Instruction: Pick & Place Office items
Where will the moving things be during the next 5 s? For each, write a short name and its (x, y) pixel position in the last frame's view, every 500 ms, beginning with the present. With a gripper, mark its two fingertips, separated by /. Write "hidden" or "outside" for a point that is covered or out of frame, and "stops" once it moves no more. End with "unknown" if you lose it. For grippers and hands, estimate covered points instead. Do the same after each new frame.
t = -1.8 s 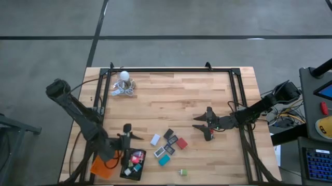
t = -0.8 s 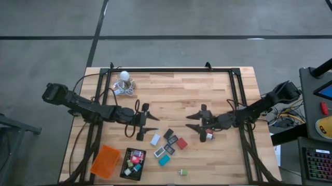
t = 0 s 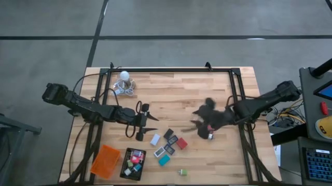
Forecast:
robot's right gripper: (188, 122)/(190, 114) (212, 120)/(215, 113) (214, 124)/(217, 118) (213, 127)/(215, 121) (206, 131)/(208, 125) (205, 130)/(207, 124) (203, 132)/(205, 126) (203, 129)/(204, 123) (193, 132)/(195, 126) (183, 132)/(185, 125) (201, 131)/(202, 124)

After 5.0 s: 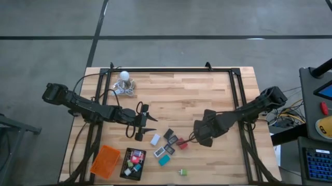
red charger block A: hidden (200, 124) (197, 126) (189, 130) (187, 131) (185, 130) (180, 126) (173, 124) (167, 124) (162, 124) (163, 123)
robot's right gripper: (201, 131)/(202, 124) (209, 127)/(211, 121) (204, 128)/(206, 122) (188, 131)/(189, 124) (186, 128)/(188, 121) (187, 128)/(188, 122) (182, 124)/(184, 118) (173, 119)/(176, 114) (165, 120)/(167, 114) (162, 121)/(164, 115) (168, 116)/(170, 109)

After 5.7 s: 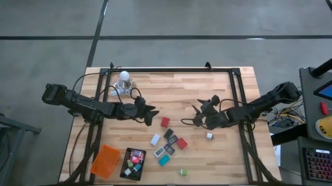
robot's left gripper: (156, 108)/(159, 112) (156, 109)/(160, 112) (159, 121)/(164, 124) (162, 119)/(166, 122) stops

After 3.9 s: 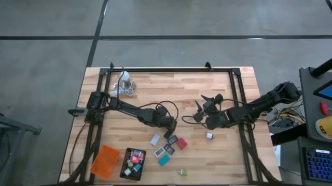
red charger block A: hidden hidden hidden (164, 121) (154, 137) (144, 150) (137, 159) (130, 169) stops
robot's left gripper: (161, 120)/(169, 122) (162, 120)/(168, 122) (162, 119)/(168, 121) (163, 116)/(168, 120) (155, 131)/(159, 137) (140, 150)/(144, 157) (129, 162)/(132, 170) (129, 163)/(133, 172) (130, 162)/(134, 173) (151, 150)/(151, 162) (174, 150)/(169, 160)

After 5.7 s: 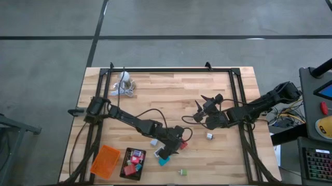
red charger block B: (182, 143) (182, 143) (182, 143) (182, 143) (182, 143) (181, 143) (177, 143) (168, 145) (150, 150) (138, 154) (136, 155)
robot's left gripper: (184, 144)/(178, 153) (186, 142)/(180, 150) (185, 140)/(180, 149) (185, 138)/(180, 146) (184, 140)/(180, 146) (184, 140)/(181, 146) (183, 137)/(179, 144) (167, 140)/(166, 148) (147, 146)/(150, 154) (133, 151)/(137, 159) (133, 151)/(136, 158)

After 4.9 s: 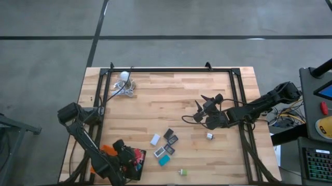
robot's left gripper: (133, 151)/(136, 158) (136, 157)/(138, 165) (134, 155)/(136, 163) (133, 154)/(136, 164) (133, 153)/(136, 163) (134, 150)/(137, 161) (143, 149)/(145, 160) (158, 155)/(158, 167) (170, 166)/(171, 179) (180, 173)/(179, 185) (184, 170)/(183, 182)

